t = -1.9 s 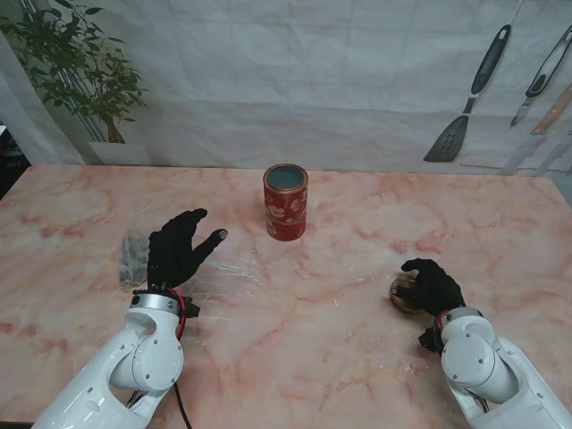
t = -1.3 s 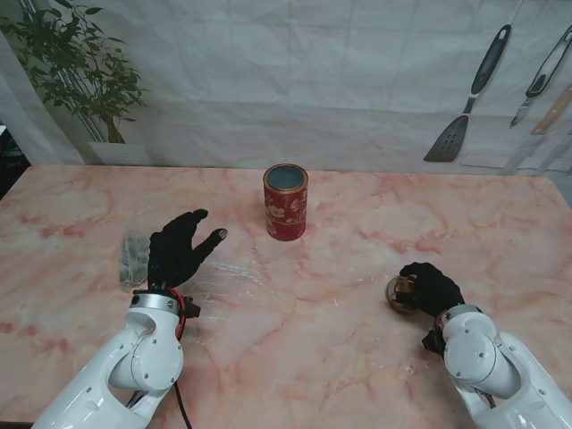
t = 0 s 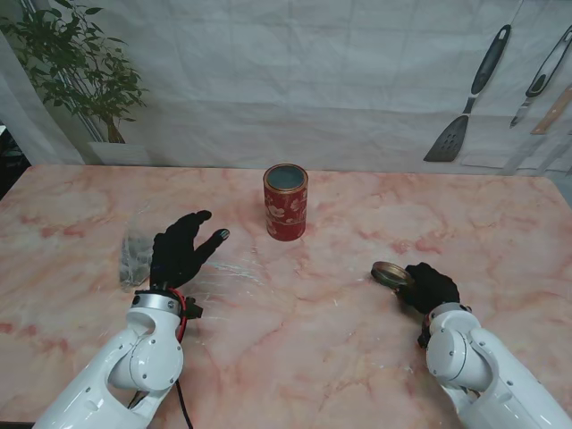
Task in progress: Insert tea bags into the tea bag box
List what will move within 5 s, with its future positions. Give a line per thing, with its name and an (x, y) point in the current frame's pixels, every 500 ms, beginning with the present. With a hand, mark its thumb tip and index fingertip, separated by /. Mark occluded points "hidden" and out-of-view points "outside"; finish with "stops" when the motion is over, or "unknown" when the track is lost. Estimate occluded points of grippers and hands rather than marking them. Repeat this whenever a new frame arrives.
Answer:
round gold lid: (392, 276) (396, 273) (397, 266) (395, 245) (386, 224) (375, 202) (359, 183) (342, 168) (328, 158) (318, 149) (309, 140)
left robot hand: (226, 233)/(209, 214) (228, 234)/(211, 215) (229, 236)/(213, 218) (230, 237)/(214, 218) (229, 238)/(212, 219) (227, 239)/(211, 221) (222, 244)/(205, 226) (219, 248)/(201, 231) (217, 248)/(199, 233) stops
right robot hand: (397, 289)/(406, 270) (405, 279)/(412, 268) (407, 267)/(415, 257) (406, 245)/(414, 235) (397, 224)/(405, 214) (386, 202)/(394, 193) (369, 184)/(378, 174) (351, 169)/(360, 159) (337, 160)/(346, 149) (326, 153)/(336, 141) (317, 145)/(326, 132)

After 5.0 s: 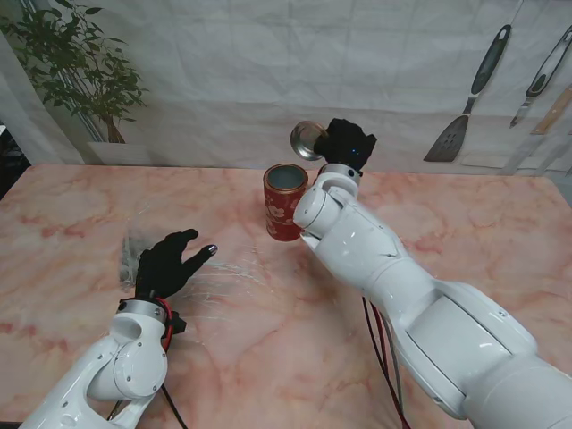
round gold lid: (309, 140) (304, 142) (299, 145) (298, 147) (297, 148) (294, 151) (291, 154) (288, 156) (286, 158) stops
right robot hand: (317, 145)/(326, 132) (312, 147)/(321, 134) (306, 149)/(314, 136) (304, 154)/(312, 139) (302, 158)/(310, 141) (299, 163)/(306, 143) (295, 166)/(301, 146) (291, 170)/(298, 148) (290, 173)/(296, 150) stops

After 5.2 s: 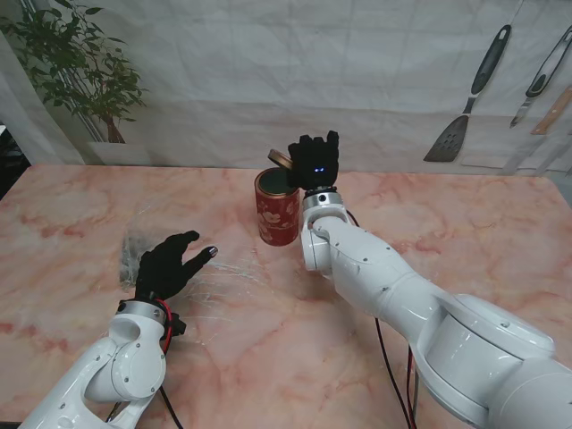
round gold lid: (282, 161) (280, 162) (276, 163) (275, 164) (275, 165) (275, 166) (274, 167) (274, 168) (271, 176) (271, 178) (277, 175)
right robot hand: (287, 176)/(290, 149) (284, 177)/(287, 151) (281, 178)/(283, 153) (281, 180)/(282, 154) (280, 180)/(281, 152) (279, 182)/(280, 150) (278, 182)/(279, 149) (276, 184)/(280, 148) (271, 191)/(281, 148) (271, 193)/(282, 150) (276, 189)/(288, 152)

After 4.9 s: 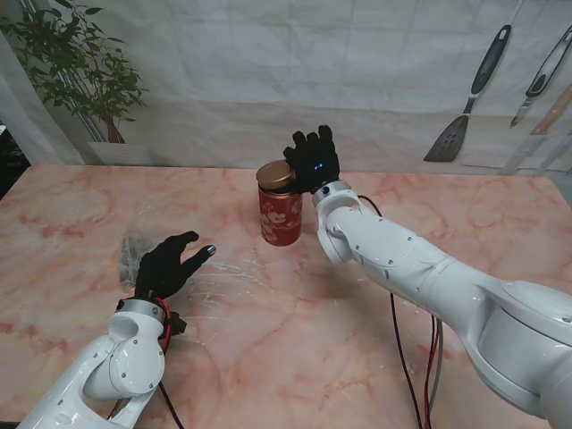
left robot hand: (213, 248)/(198, 236) (214, 248)/(198, 236) (214, 246)/(198, 233) (212, 245)/(196, 231) (213, 244)/(197, 231) (215, 243)/(199, 229) (217, 242)/(202, 227) (223, 239)/(209, 225) (223, 236)/(211, 221) (223, 237)/(212, 219) (220, 242)/(210, 222)
right robot hand: (275, 189)/(287, 152) (281, 188)/(291, 152) (278, 189)/(290, 148) (289, 184)/(295, 148) (303, 176)/(300, 147) (311, 171)/(308, 145) (319, 171)/(317, 144) (331, 181)/(335, 150) (339, 200)/(346, 163) (347, 217)/(357, 178) (346, 241)/(355, 199)

